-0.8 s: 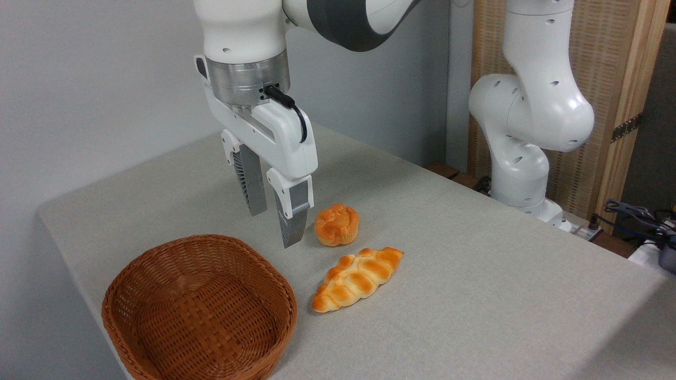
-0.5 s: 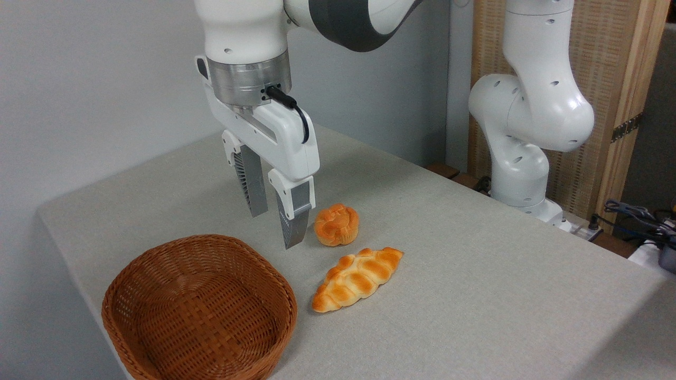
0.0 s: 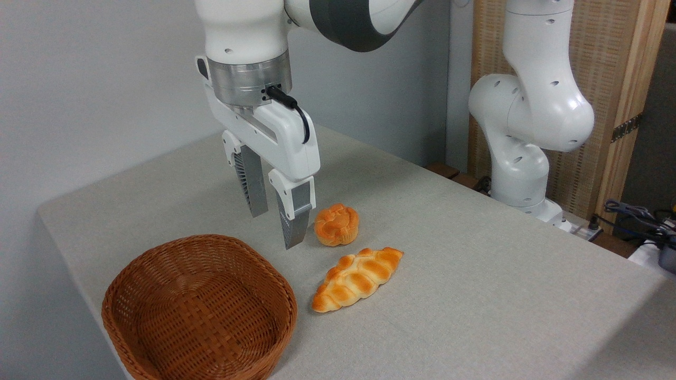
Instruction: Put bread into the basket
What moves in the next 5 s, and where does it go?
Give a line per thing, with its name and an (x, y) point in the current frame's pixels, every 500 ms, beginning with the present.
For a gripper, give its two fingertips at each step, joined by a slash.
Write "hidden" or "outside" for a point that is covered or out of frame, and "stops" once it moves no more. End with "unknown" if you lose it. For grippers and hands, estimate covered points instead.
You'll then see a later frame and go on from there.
round bread roll: (337, 225) (337, 225) (337, 225) (337, 225) (337, 225) (337, 225) (337, 225) (336, 224) (336, 223) (331, 223) (324, 223)
robot gripper: (260, 214)/(295, 245) (260, 214)/(295, 245) (260, 214)/(295, 245) (260, 214)/(295, 245) (266, 216)/(299, 246) (280, 212)/(309, 241) (298, 206)/(320, 232) (313, 211)/(331, 234) (328, 216)/(341, 237) (329, 218)/(340, 235) (320, 217)/(330, 232)

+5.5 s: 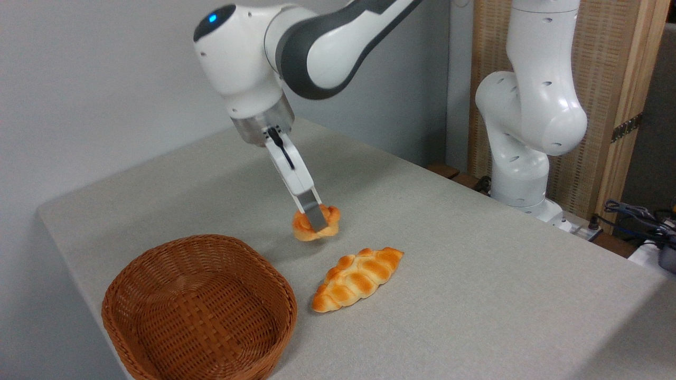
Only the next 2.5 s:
round bread roll: (316, 223) (257, 223) (213, 252) (214, 279) (215, 305) (215, 326)
robot gripper: (312, 215)/(320, 228) (253, 215)/(265, 228) (209, 247)/(223, 262) (216, 236)/(235, 257) (223, 226)/(246, 251) (228, 217)/(256, 247)

